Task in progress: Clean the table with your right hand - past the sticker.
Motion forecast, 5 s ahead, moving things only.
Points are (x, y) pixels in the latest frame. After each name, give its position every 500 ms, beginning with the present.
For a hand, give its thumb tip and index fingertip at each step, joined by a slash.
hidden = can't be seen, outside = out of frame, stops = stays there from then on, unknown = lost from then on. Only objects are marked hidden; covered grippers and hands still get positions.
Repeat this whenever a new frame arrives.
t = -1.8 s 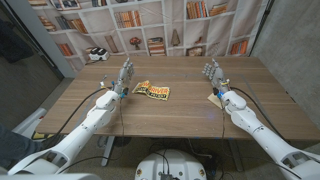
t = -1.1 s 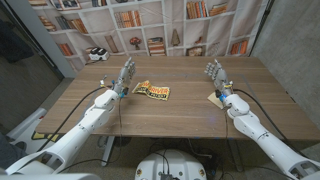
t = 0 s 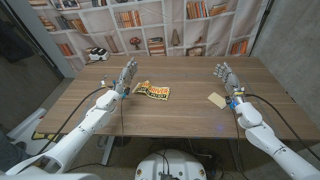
left robot hand: (134, 57)/(136, 62) (135, 59)/(136, 63) (136, 59)/(137, 63) (137, 60)/(138, 63) (138, 60)/(139, 63) (139, 60)/(140, 63) (139, 60)/(141, 63) (140, 61)/(142, 64) (142, 62)/(143, 64) stops
right robot hand: (225, 62)/(218, 64) (225, 65)/(220, 66) (223, 74)/(223, 68) (221, 76)/(224, 69) (219, 77)/(225, 70) (217, 78)/(225, 72) (216, 80)/(224, 74) (215, 84)/(223, 79) (214, 88)/(222, 82) (213, 91)/(220, 84) (211, 95)/(220, 86)

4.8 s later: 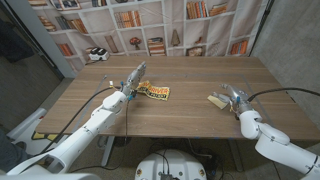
beige sponge: (218, 100) (218, 100) (218, 100) (218, 100) (218, 100) (218, 100) (217, 100) (217, 100) (217, 100) (218, 96) (215, 93)
right robot hand: (211, 93)/(219, 85) (209, 97)/(220, 87) (211, 100)/(220, 90) (212, 101)/(219, 91) (213, 102)/(218, 93) (213, 102)/(217, 94) (213, 102)/(215, 96) (213, 101)/(215, 96) (214, 100)/(216, 95) (214, 96)/(217, 91) (211, 92)/(214, 87)

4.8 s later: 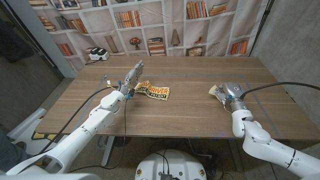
beige sponge: (218, 93) (211, 92) (204, 90) (199, 90) (196, 91) (196, 88) (197, 87) (195, 92) (193, 93) (192, 88) (196, 84)
left robot hand: (142, 60)/(143, 64) (140, 60)/(141, 64) (138, 60)/(140, 64) (137, 60)/(138, 64) (135, 60)/(137, 64) (135, 60)/(136, 63) (136, 59)/(138, 62) (139, 59)/(140, 62) stops
right robot hand: (214, 93)/(217, 88) (208, 91)/(210, 86) (201, 90)/(203, 85) (196, 90)/(198, 85) (192, 91)/(195, 85) (192, 88)/(194, 83) (192, 87)/(195, 82) (191, 92)/(193, 87) (189, 93)/(192, 88) (188, 88)/(190, 83) (192, 85)/(194, 79)

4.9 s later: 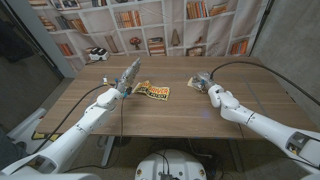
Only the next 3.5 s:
beige sponge: (196, 84) (197, 87) (195, 91) (194, 91) (197, 87) (201, 86) (199, 89) (198, 91)
right robot hand: (192, 84)/(194, 78) (193, 88)/(195, 82) (191, 92)/(194, 86) (190, 92)/(192, 87) (193, 87)/(195, 81) (197, 87)/(199, 81) (196, 89)/(197, 84) (194, 91)/(196, 85)

